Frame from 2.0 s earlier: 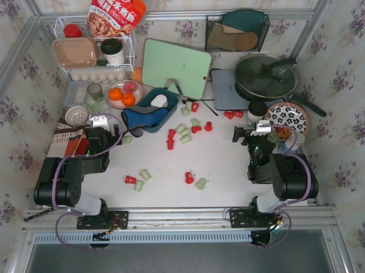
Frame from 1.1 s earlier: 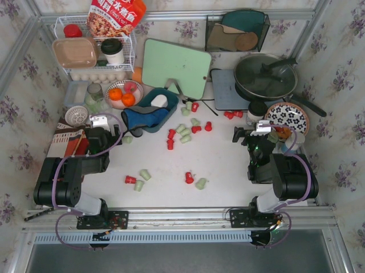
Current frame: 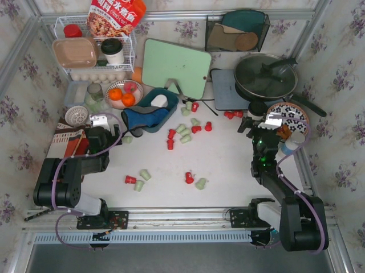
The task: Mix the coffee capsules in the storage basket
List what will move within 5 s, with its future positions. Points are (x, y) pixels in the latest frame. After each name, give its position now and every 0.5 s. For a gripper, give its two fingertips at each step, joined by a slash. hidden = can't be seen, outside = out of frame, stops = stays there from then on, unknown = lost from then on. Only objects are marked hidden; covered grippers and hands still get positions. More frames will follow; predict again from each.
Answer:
blue and grey cloth: (143, 118) (143, 118) (143, 118) (143, 118) (143, 118) (147, 118) (161, 119) (166, 130) (175, 142) (180, 143) (200, 138)
robot's left gripper: (98, 136)/(117, 134) (91, 122)/(111, 116) (104, 129)/(121, 121) (121, 121)/(135, 117) (132, 120)/(133, 120) (146, 116)/(146, 116) (169, 104)/(169, 104) (168, 104)/(168, 104) (173, 126)/(173, 126) (166, 129)/(171, 135) (136, 128)/(151, 134)
robot's right gripper: (244, 117)/(264, 120) (240, 119)/(260, 121) (238, 120)/(258, 122) (236, 121)/(255, 123) (231, 122)/(251, 122) (223, 119)/(244, 118) (224, 112)/(246, 109) (200, 124)/(217, 109) (173, 147)/(182, 125) (173, 134)/(173, 134) (206, 123)/(206, 123)

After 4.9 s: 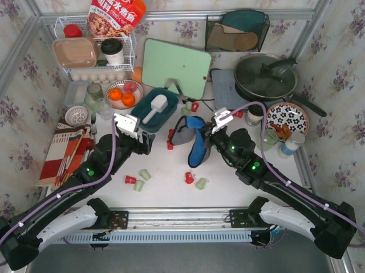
blue and grey cloth: (193, 139) (234, 141) (265, 164) (260, 174) (260, 177) (278, 176) (280, 176) stops
robot's left gripper: (139, 128)/(155, 134) (128, 132)/(144, 134) (128, 132)/(144, 134) (127, 133)/(143, 134) (128, 133)/(144, 135) (128, 133)/(144, 135) (128, 134)/(144, 136) (129, 134)/(145, 136) (135, 132)/(150, 135) (140, 113)/(152, 114) (149, 107)/(156, 109)
robot's right gripper: (198, 124)/(198, 124) (250, 129)/(250, 129) (282, 154)/(282, 154) (269, 159)/(269, 159) (266, 165)/(266, 165) (293, 172)/(293, 173) (297, 154)/(309, 173) (282, 127)/(304, 139) (232, 135)/(253, 134) (219, 139)/(239, 136) (217, 138)/(236, 134)

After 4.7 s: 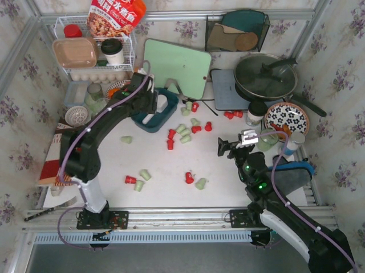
white plastic scoop: (156, 107) (156, 107) (156, 107) (157, 107) (159, 99) (159, 93) (137, 100) (110, 114) (95, 129) (88, 142) (97, 141)
robot's left gripper: (145, 109)/(155, 110) (148, 110)/(155, 112) (147, 116)/(154, 117) (150, 119)/(154, 120) (154, 112)/(155, 112) (155, 108)/(157, 108) (135, 114)/(139, 114) (107, 132)/(110, 131) (95, 144)/(98, 142) (94, 155)/(97, 153) (103, 153)/(105, 151)

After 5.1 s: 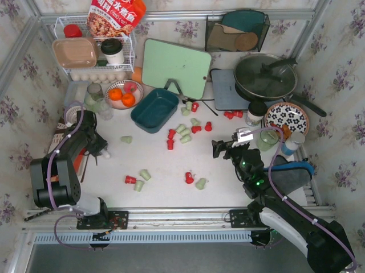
pale green coffee capsule: (127, 139) (127, 139) (127, 139) (127, 139) (127, 139) (127, 140) (127, 140) (126, 139) hidden hidden (154, 120)
robot's left gripper: (101, 154)/(106, 150) (96, 149)/(111, 137) (111, 140)/(129, 134) (125, 133)/(140, 131) (118, 140)/(134, 137) (118, 142)/(132, 139) (123, 143)/(132, 141) (123, 144)/(131, 142) (137, 131)/(146, 131) (157, 113)/(165, 114) (154, 109)/(162, 109)

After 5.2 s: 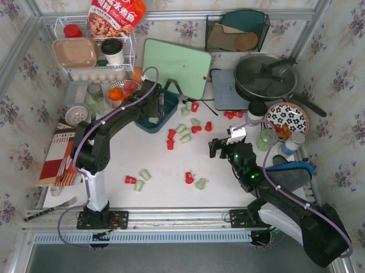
robot's left gripper: (147, 113)/(161, 113) (130, 121)/(149, 117) (116, 152)/(132, 147) (117, 168)/(133, 165) (115, 185)/(130, 180) (118, 193)/(130, 188) (121, 189)/(133, 185) (121, 186)/(134, 183) (125, 182)/(137, 181) (127, 183)/(135, 182) (125, 174)/(134, 173)
robot's right gripper: (210, 142)/(228, 137) (209, 141)/(228, 136) (210, 140)/(229, 136) (209, 140)/(228, 136) (207, 145)/(225, 141) (207, 153)/(225, 150) (206, 156)/(224, 152) (205, 158)/(223, 153) (205, 159)/(222, 154) stops

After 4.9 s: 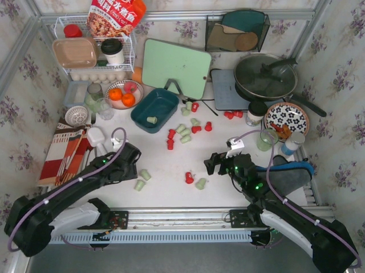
robot's left gripper: (126, 176)/(135, 175) (122, 168)/(131, 167) (130, 149)/(139, 149) (139, 134)/(148, 134) (147, 111)/(156, 110) (151, 112)/(158, 111) (144, 115)/(161, 112) (129, 130)/(149, 128) (119, 155)/(138, 153) (124, 155)/(142, 153) (126, 156)/(144, 153)
robot's right gripper: (205, 160)/(222, 156) (204, 160)/(221, 156) (204, 160)/(221, 155) (206, 158)/(223, 154) (209, 157)/(226, 152) (208, 157)/(226, 153) (208, 158)/(226, 153) (206, 160)/(222, 155) (196, 161)/(212, 154) (194, 182)/(202, 164) (198, 189)/(203, 172)

